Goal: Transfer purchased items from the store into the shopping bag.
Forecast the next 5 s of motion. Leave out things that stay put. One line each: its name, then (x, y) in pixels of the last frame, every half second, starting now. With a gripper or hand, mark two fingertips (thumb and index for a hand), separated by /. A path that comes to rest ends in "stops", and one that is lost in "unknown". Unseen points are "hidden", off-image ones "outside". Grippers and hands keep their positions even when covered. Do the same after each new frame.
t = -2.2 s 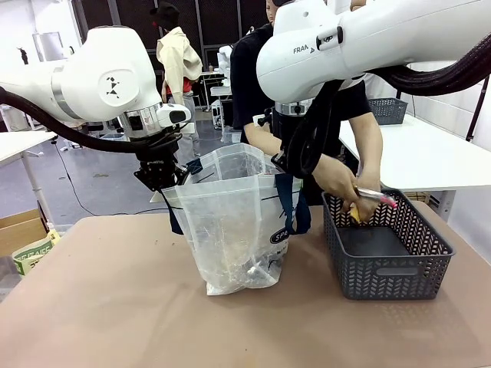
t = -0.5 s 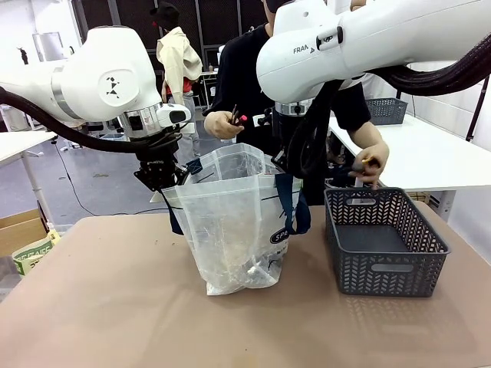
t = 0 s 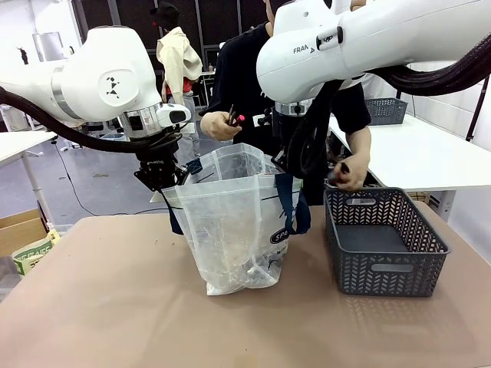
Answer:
dark gray perforated basket: (385, 242) (385, 242) (385, 242) (385, 242) (385, 242) (385, 242) (385, 242) (385, 242) (385, 242) (390, 208) (395, 174)
pink-capped pen: (236, 120) (228, 143) (223, 165) (223, 176) hidden hidden hidden hidden hidden hidden hidden
yellow utility knife: (344, 169) (289, 146) (244, 134) (246, 177) (254, 264) stops
red and black tool: (333, 176) (276, 152) (232, 138) (234, 163) hidden hidden hidden hidden hidden hidden hidden
hand on the left: (232, 117)/(241, 129) (227, 133)/(226, 144) (224, 146)/(214, 159) (226, 144)/(215, 165) (235, 127)/(229, 144) (238, 173)/(233, 184) outside outside outside outside outside
hand on the right: (338, 167)/(334, 182) (280, 142)/(277, 143) (235, 127)/(231, 120) (239, 138)/(233, 145) (263, 121)/(261, 132) (349, 193)/(354, 204) (348, 195)/(353, 205) (349, 194)/(355, 204) (364, 186)/(367, 202) (363, 165)/(365, 178) (362, 143)/(363, 154)

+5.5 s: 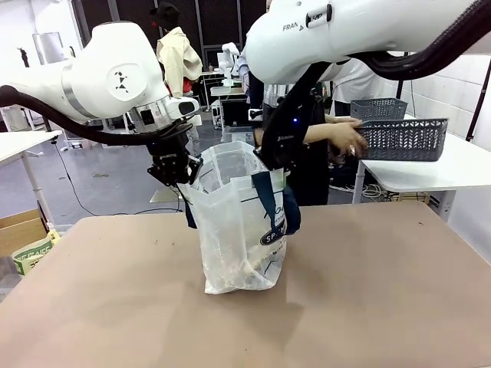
dark gray perforated basket: (400, 140) (413, 140) (423, 141) (431, 142) stops
dark gray perforated basket: (378, 111) (378, 111) (378, 111) (378, 111) (378, 111) (378, 111) (378, 111) (378, 111) (378, 111) (382, 113) (391, 119)
hand on the left: (354, 146)/(367, 150) (381, 146)/(397, 146) (397, 145)/(413, 146) (408, 143)/(422, 147) (410, 136)/(424, 143) (350, 178)/(349, 188) (319, 206)/(314, 216) (320, 205)/(315, 216) (324, 203)/(320, 215) (321, 203)/(317, 215) (320, 204)/(316, 215)
hand on the right: (361, 121)/(361, 130) outside outside outside (394, 123)/(390, 130) outside outside outside outside (371, 100)/(373, 109) (380, 107)/(379, 115)
robot's left gripper: (190, 199)/(189, 199) (199, 197)/(198, 197) (201, 197)/(200, 197) (207, 196)/(206, 196) (208, 196)/(207, 196) (210, 196)/(209, 196) (212, 195)/(211, 195) (220, 194)/(220, 194) (222, 192)/(221, 193) (223, 192)/(222, 192) (235, 184)/(219, 188)
robot's right gripper: (280, 185)/(280, 186) (273, 184)/(273, 184) (271, 184)/(270, 184) (260, 186)/(259, 186) (258, 186)/(258, 186) (256, 186)/(255, 186) (253, 186)/(252, 186) (249, 188)/(248, 188) stops

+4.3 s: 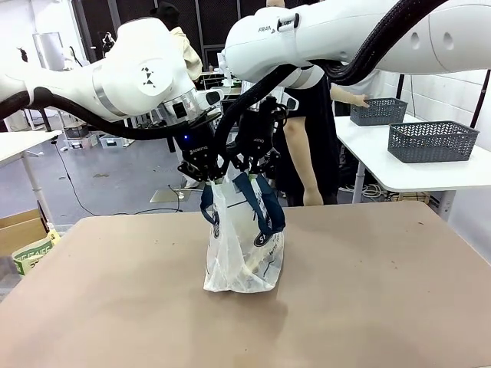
dark gray perforated basket: (378, 111) (387, 117) (396, 122) (405, 127) stops
hand on the right: (367, 97)/(370, 106) (376, 104)/(377, 113) (385, 111)/(384, 120) (394, 119)/(390, 127) (394, 115)/(391, 125) outside outside outside outside outside outside
robot's left gripper: (222, 192)/(221, 192) (230, 187)/(220, 190) (241, 183)/(216, 190) (239, 180)/(208, 193) (240, 177)/(209, 190) (241, 172)/(210, 186) (244, 177)/(215, 191) (249, 185)/(220, 197) (249, 180)/(219, 191) (247, 183)/(224, 190) (242, 188)/(233, 190)

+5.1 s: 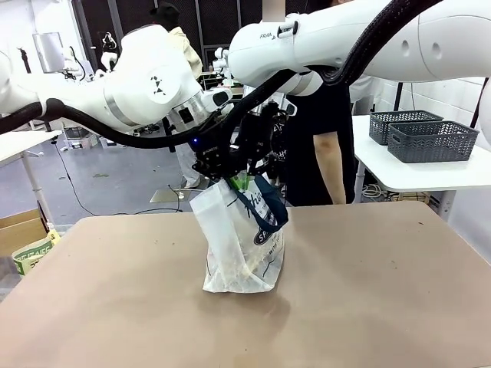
robot's left gripper: (240, 188)/(234, 189) (237, 188)/(236, 188) (239, 187)/(238, 188) (238, 188)/(237, 188) (238, 188)/(237, 188) (238, 188)/(237, 189) (238, 188)/(237, 189) (238, 188)/(237, 189) (238, 188)/(237, 189) (238, 188)/(237, 189) (222, 192)/(220, 192)
robot's right gripper: (245, 188)/(244, 188) (244, 188)/(243, 187) (247, 185)/(244, 184) (268, 176)/(246, 169) (298, 171)/(262, 160) (329, 153)/(302, 159) (338, 136)/(321, 149) (334, 140)/(316, 153) (336, 149)/(323, 159) (342, 146)/(334, 154) (342, 145)/(334, 153)

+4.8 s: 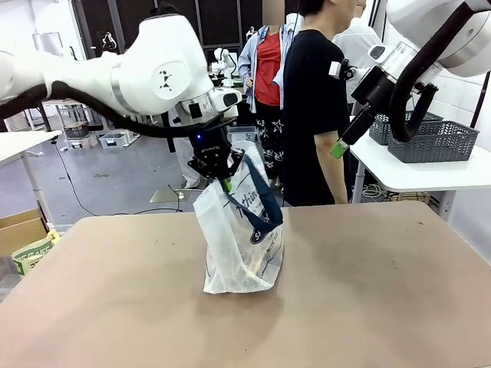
translucent shopping bag with blue handles: (241, 223) (231, 223) (196, 210) (160, 186) (110, 186) (87, 195) (82, 201) (80, 205) (76, 211) (70, 217) (67, 222)
yellow utility knife: (252, 266) (241, 267) (209, 248) (173, 226) (125, 227) (105, 237) (101, 243) (97, 244) (94, 247) (91, 251) (90, 254)
robot's left gripper: (231, 190)/(229, 190) (220, 190)/(218, 190) (197, 164)/(196, 164) (158, 141)/(157, 141) (105, 143)/(104, 143) (75, 155)/(73, 155) (76, 161)/(75, 161) (74, 170)/(72, 170) (62, 172)/(60, 172) (55, 185)/(54, 185) (57, 186)/(49, 186)

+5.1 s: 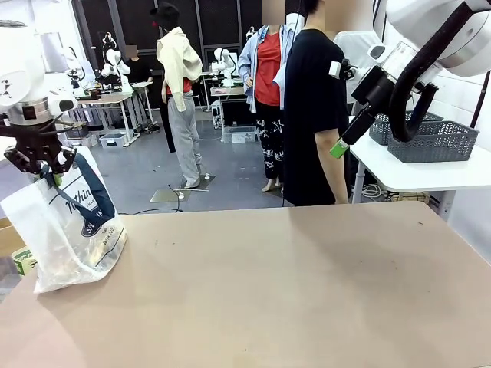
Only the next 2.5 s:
robot's left gripper: (59, 185)/(47, 185) (70, 177)/(38, 178) (76, 162)/(34, 164) (76, 161)/(34, 164) (76, 161)/(35, 164) (100, 158)/(69, 158)

